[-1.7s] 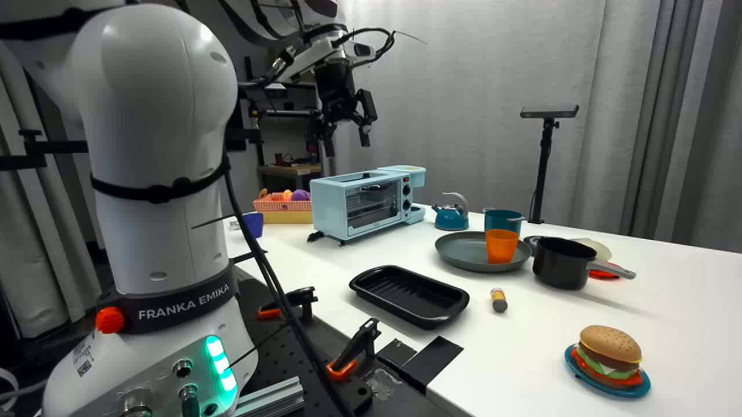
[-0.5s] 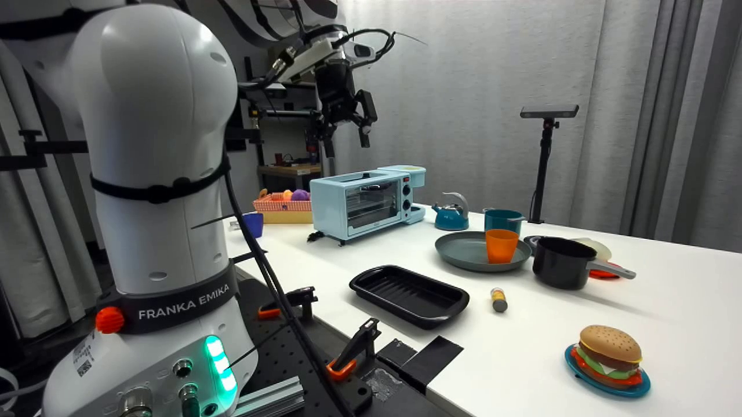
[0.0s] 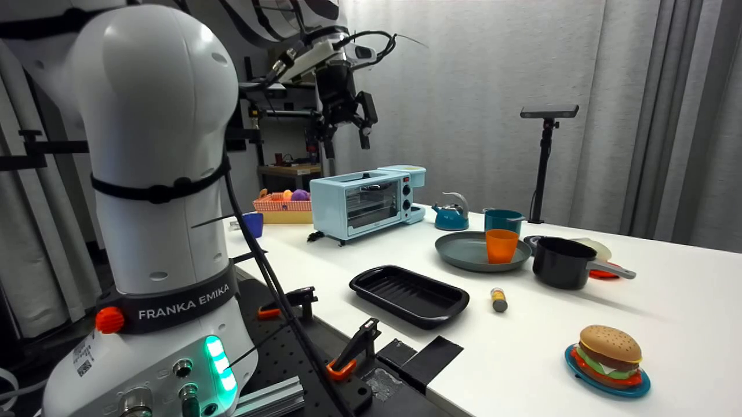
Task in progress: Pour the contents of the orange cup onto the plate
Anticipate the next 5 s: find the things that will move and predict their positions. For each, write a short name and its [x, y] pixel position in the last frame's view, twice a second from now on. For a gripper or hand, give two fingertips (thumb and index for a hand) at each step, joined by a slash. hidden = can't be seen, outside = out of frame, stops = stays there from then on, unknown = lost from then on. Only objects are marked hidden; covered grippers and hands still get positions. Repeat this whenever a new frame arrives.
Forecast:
human hand: outside outside outside outside outside outside [0, 204]/[20, 206] outside outside outside [35, 206]/[73, 206]
gripper: [366, 148]/[334, 158] [371, 160]/[339, 166] [384, 183]/[354, 184] [399, 205]/[369, 203] [401, 207]/[370, 205] [420, 200]/[386, 208] [450, 188]/[418, 205] [454, 189]/[422, 207] [454, 189]/[422, 207] [450, 193]/[418, 209] [452, 203]/[420, 211]

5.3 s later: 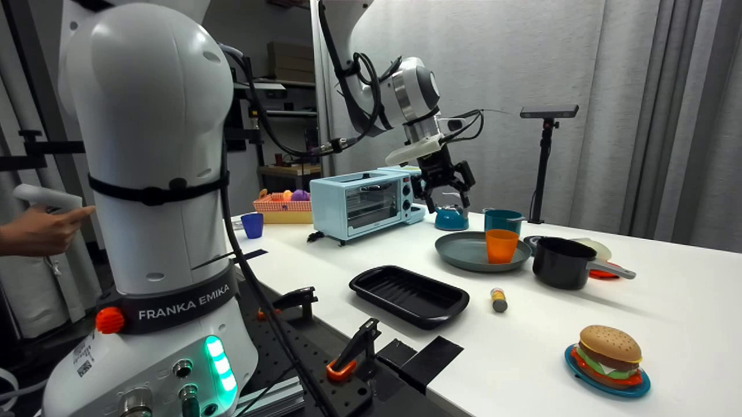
human hand: [58, 210]/[95, 209] [83, 216]/[117, 219] [60, 222]/[99, 221] [8, 216]/[44, 216] [26, 220]/[63, 218] [43, 227]/[80, 224] [57, 234]/[92, 232] [52, 243]/[89, 241] [54, 247]/[90, 244] [66, 249]/[99, 246] [74, 257]/[105, 253]
gripper: [465, 206]/[434, 212] [472, 210]/[441, 213] [481, 212]/[450, 215] [479, 212]/[448, 215] [482, 210]/[451, 213] [491, 212]/[459, 215] [495, 212]/[464, 215] [491, 220]/[461, 221] [492, 232]/[462, 232] stops

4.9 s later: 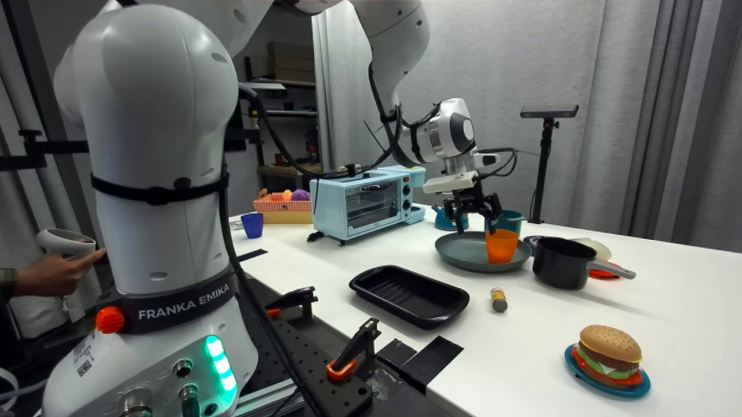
orange cup: [501, 246] [499, 245] [495, 245] [491, 244] [492, 244] [493, 244] [494, 244] [518, 247] [557, 249] [568, 247] [581, 235]
grey plate: [482, 251] [482, 251] [482, 251] [482, 251] [482, 251] [482, 251] [482, 251] [488, 253] [499, 258] stops
black pot: [566, 263] [566, 263] [566, 263] [566, 263] [566, 263] [566, 263] [566, 263] [573, 263] [607, 283] [622, 293] [621, 293]
human hand: [74, 255]/[106, 251] [72, 259]/[103, 256] [71, 260]/[99, 260] [70, 260]/[95, 264] [71, 248]/[92, 261] [56, 233]/[85, 242] [45, 222]/[82, 226] [57, 207]/[93, 209] [61, 205]/[95, 209] [75, 195]/[105, 199] [76, 191]/[107, 193]
gripper: [491, 233]/[462, 233] [490, 233]/[462, 233] [488, 235]/[462, 234] [480, 237]/[470, 237] [478, 234]/[476, 234] [481, 232]/[480, 232] [482, 232]/[480, 232] [496, 232]/[494, 232] [557, 234]/[556, 234] [552, 232]/[551, 232] [563, 219]/[561, 219]

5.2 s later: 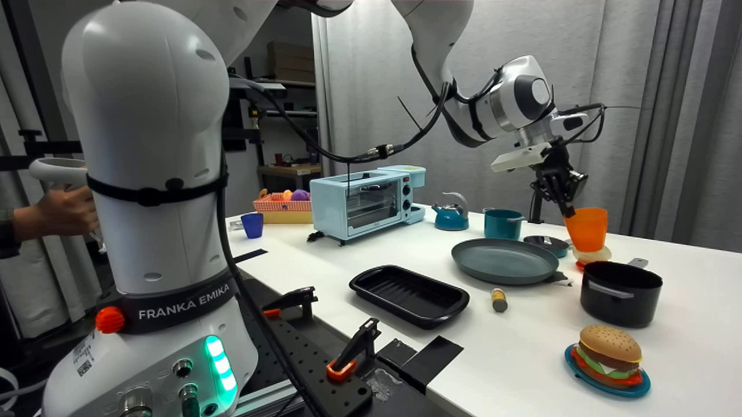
orange cup: [587, 229] [569, 225] [551, 221] [533, 216] [511, 213] [489, 210] [469, 206] [467, 198] [487, 188] [486, 171] [482, 158]
human hand: [75, 190]/[107, 191] [79, 193]/[108, 199] [82, 195]/[109, 207] [85, 198]/[109, 214] [74, 203]/[97, 211] [63, 207]/[84, 208] [52, 211]/[72, 205] [52, 209]/[70, 202] [59, 209]/[75, 200] [60, 216]/[74, 201] [52, 224]/[66, 204]
gripper: [570, 215]/[568, 215] [576, 217]/[574, 217] [554, 210]/[553, 210] [520, 203]/[519, 203] [481, 207]/[480, 207] [470, 205]/[469, 204] [466, 194]/[465, 193] [464, 186]/[463, 185] [489, 178]/[488, 177] [484, 159]/[483, 158] [483, 146]/[483, 145]

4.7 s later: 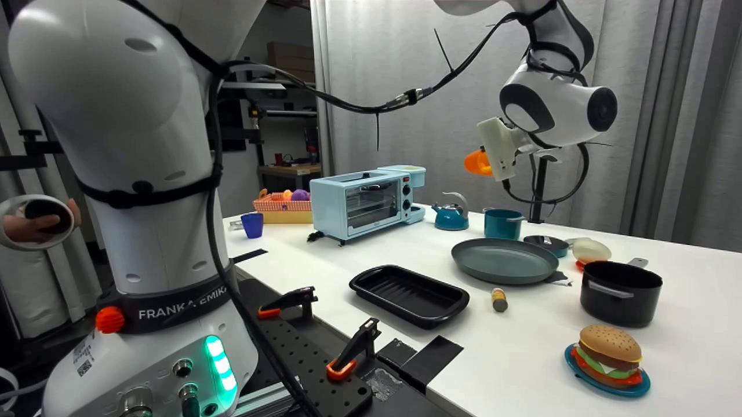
orange cup: [481, 162] [483, 153] [487, 141] [489, 138] [489, 140] [488, 162] [486, 193] [488, 223] [498, 247] [508, 258] [522, 267]
yellow toy fry: hidden [512, 255] [513, 254] [513, 252] [506, 252] [504, 253] [504, 253] [504, 253] [504, 253] [501, 254] [496, 258]
yellow toy fry: hidden hidden hidden [478, 250] [472, 262] [471, 266] [471, 266] [471, 266] [471, 267] [470, 270] [473, 278]
yellow toy fry: hidden hidden hidden [499, 195] [489, 250] [486, 269] [486, 269] [486, 269] [486, 269] [486, 272] [490, 279]
yellow toy fry: hidden hidden hidden [511, 199] [509, 255] [508, 273] [508, 273] [508, 273] [508, 274] [510, 278] [516, 285]
yellow toy fry: hidden hidden hidden [502, 178] [512, 246] [516, 269] [516, 269] [516, 269] [516, 269] hidden hidden
yellow toy fry: hidden hidden hidden [521, 249] [528, 259] [532, 263] [533, 264] [533, 264] [533, 265] [531, 267] hidden
human hand: [59, 220]/[73, 203] [47, 227]/[60, 206] [40, 228]/[54, 206] [29, 228]/[42, 206] [30, 227]/[43, 207] [47, 219]/[58, 210] [68, 207]/[78, 213] [79, 199]/[92, 213] [69, 201]/[92, 210] [59, 212]/[84, 225] [52, 215]/[77, 229]
gripper: [482, 152]/[482, 151] [485, 143]/[484, 142] [489, 130]/[489, 128] [490, 129]/[489, 127] [490, 130]/[489, 128] [490, 146]/[490, 145] [484, 177]/[483, 176] [483, 211]/[482, 210] [494, 233]/[492, 232] [498, 239]/[496, 238] [514, 249]/[512, 248]

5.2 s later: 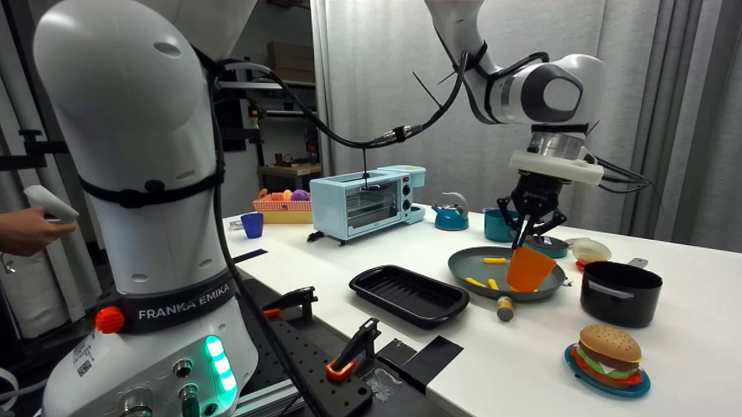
orange cup: [530, 270] [534, 267] [545, 262] [545, 260] [544, 259] [543, 258] [539, 261] [534, 264] stops
human hand: [50, 213]/[75, 227] [61, 200]/[90, 211] [68, 197]/[92, 205] [69, 209]/[93, 213] [69, 222]/[94, 224] [69, 234]/[95, 234] [67, 242]/[95, 239] [64, 249]/[95, 245] [55, 251]/[86, 246] [24, 237]/[52, 236] [2, 227]/[27, 228]
gripper: [518, 250]/[516, 249] [521, 248]/[519, 247] [531, 244]/[529, 244] [533, 244]/[531, 244] [527, 243]/[525, 243] [531, 241]/[529, 241] [531, 243]/[529, 243] [530, 244]/[528, 244] [541, 246]/[519, 241] [552, 243]/[509, 235] [541, 243]/[500, 234]

